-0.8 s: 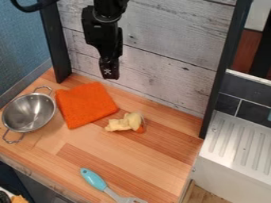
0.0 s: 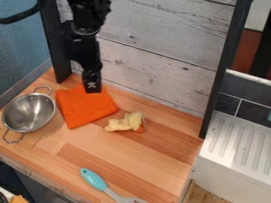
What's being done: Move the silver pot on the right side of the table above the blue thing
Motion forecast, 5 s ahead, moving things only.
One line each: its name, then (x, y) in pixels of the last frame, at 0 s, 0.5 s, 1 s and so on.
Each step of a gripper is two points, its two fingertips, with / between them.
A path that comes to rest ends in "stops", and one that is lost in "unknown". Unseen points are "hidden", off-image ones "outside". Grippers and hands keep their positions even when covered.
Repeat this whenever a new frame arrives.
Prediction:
silver pot: (29, 113) (29, 113) (29, 113) (29, 113) (29, 113) (32, 117) (34, 117) (41, 105) (80, 103) (128, 125) (145, 148)
black robot gripper: (93, 92)/(94, 82) (55, 95)/(56, 85) (17, 97)/(19, 88) (15, 103)/(12, 94) (22, 112)/(15, 101) (28, 117)/(23, 109) (31, 113)/(28, 109) (35, 101)/(30, 98) (69, 98)/(64, 95) (113, 118)/(108, 115) (130, 141)/(125, 137)

